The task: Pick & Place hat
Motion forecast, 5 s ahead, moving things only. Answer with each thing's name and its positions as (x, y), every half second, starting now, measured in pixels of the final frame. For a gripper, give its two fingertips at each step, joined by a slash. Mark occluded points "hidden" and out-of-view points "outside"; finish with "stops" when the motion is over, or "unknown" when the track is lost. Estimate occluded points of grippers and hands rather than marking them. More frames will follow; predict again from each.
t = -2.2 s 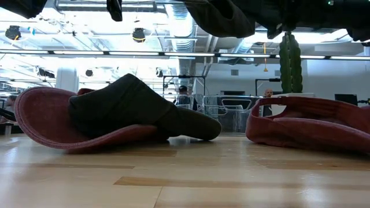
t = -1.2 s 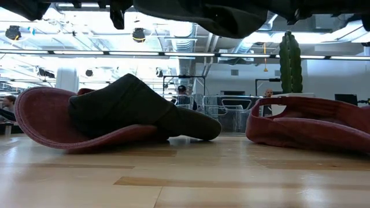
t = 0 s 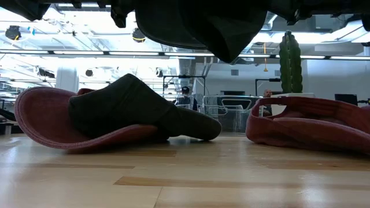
dark gray baseball cap: (201, 17) (200, 21) (201, 27) (205, 34) (206, 43) (230, 51) (250, 48) (255, 51) (248, 62) (243, 72) (237, 84)
robot's left gripper: outside outside (160, 6)/outside (161, 41)/(161, 26) (154, 62)/(155, 49) (155, 67)/(156, 55) stops
robot's right gripper: outside (246, 16)/(246, 16) (246, 15)/(246, 15) (246, 15)/(246, 15) (246, 16)/(246, 17) (256, 7)/(256, 7) (264, 4)/(265, 5) (260, 7)/(261, 7) (251, 27)/(251, 26) (244, 40)/(245, 40) (231, 51)/(231, 51)

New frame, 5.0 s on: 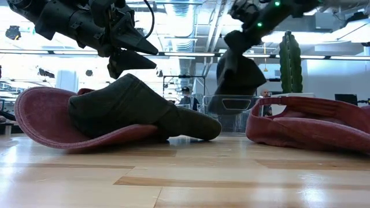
dark gray baseball cap: (237, 84) (235, 91) (232, 96) (230, 99) (229, 99) (228, 100) (225, 99) (226, 100) (233, 96) (229, 102) (223, 104)
robot's right gripper: (231, 51)/(231, 51) (221, 62)/(221, 62) (224, 77)/(224, 77) (221, 79)/(221, 79) (216, 77)/(216, 77) (219, 77)/(219, 77) (216, 74)/(216, 74) (220, 77)/(220, 77) (223, 67)/(223, 67) (221, 92)/(221, 92) (215, 93)/(215, 93)

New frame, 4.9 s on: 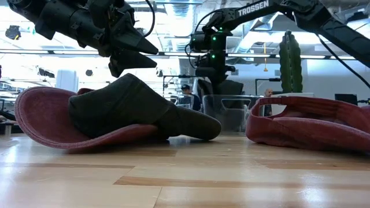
robot's right gripper: (215, 93)/(215, 93) (219, 91)/(219, 91) (220, 91)/(221, 90) (217, 91)/(220, 89) (218, 85)/(221, 83) (221, 74)/(224, 72) (219, 75)/(219, 75) (219, 95)/(219, 95) (230, 88)/(230, 88) (214, 87)/(214, 87) (213, 88)/(213, 88)

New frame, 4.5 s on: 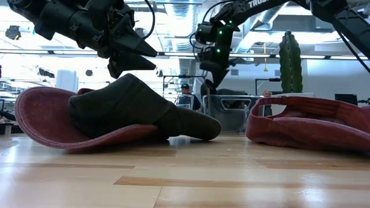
dark green baseball cap: (139, 110) (139, 110) (139, 110) (139, 110) (139, 110) (139, 110) (139, 110) (139, 110) (140, 92) (151, 37) hidden
robot's left gripper: (155, 67)/(155, 56) (155, 67)/(155, 56) (155, 67)/(155, 56) (155, 67)/(155, 56) (154, 69)/(154, 58) (154, 69)/(154, 59) (155, 67)/(156, 56) (161, 53)/(162, 40) (166, 50)/(166, 38) stops
robot's right gripper: (214, 87)/(214, 87) (213, 88)/(213, 88) (197, 83)/(197, 83) (208, 84)/(208, 84) (197, 47)/(197, 47) (197, 55)/(197, 55) (215, 69)/(214, 70) (215, 116)/(208, 111) (199, 124)/(199, 124) (215, 44)/(214, 44) outside

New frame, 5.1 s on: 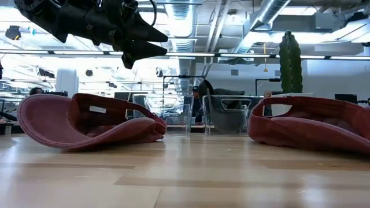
dark green baseball cap: hidden hidden hidden hidden hidden (207, 1) (206, 5) (202, 12) (199, 20) (195, 37) (195, 39)
robot's left gripper: (166, 51)/(167, 40) (166, 51)/(167, 41) (166, 51)/(167, 41) (166, 51)/(167, 41) (166, 51)/(167, 40) (166, 50)/(167, 40) (167, 38)/(164, 29) outside (131, 7)/(126, 12) (131, 6)/(127, 11) (141, 9)/(136, 12)
robot's right gripper: outside outside outside outside outside outside (233, 17)/(233, 17) (235, 24)/(235, 24) (236, 37)/(236, 37) (237, 55)/(237, 56) (242, 59)/(242, 59)

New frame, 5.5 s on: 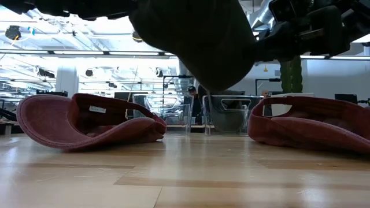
dark green baseball cap: (194, 34) (191, 28) (191, 27) (191, 27) (192, 28) (172, 55) (145, 42) (9, 23) (2, 5) (5, 12) (2, 5)
red baseball cap: (91, 121) (91, 121) (91, 121) (91, 121) (91, 121) (80, 122) stops
robot's left gripper: (146, 8)/(137, 6) outside outside outside outside outside outside outside outside outside outside
robot's right gripper: (242, 51)/(241, 51) (239, 46)/(239, 46) (239, 45)/(238, 45) (239, 45)/(238, 45) (240, 44)/(237, 45) (247, 47)/(238, 50) (246, 39)/(234, 43) (240, 19)/(231, 24) (197, 10)/(191, 17) (133, 9)/(129, 17) outside/(108, 1)

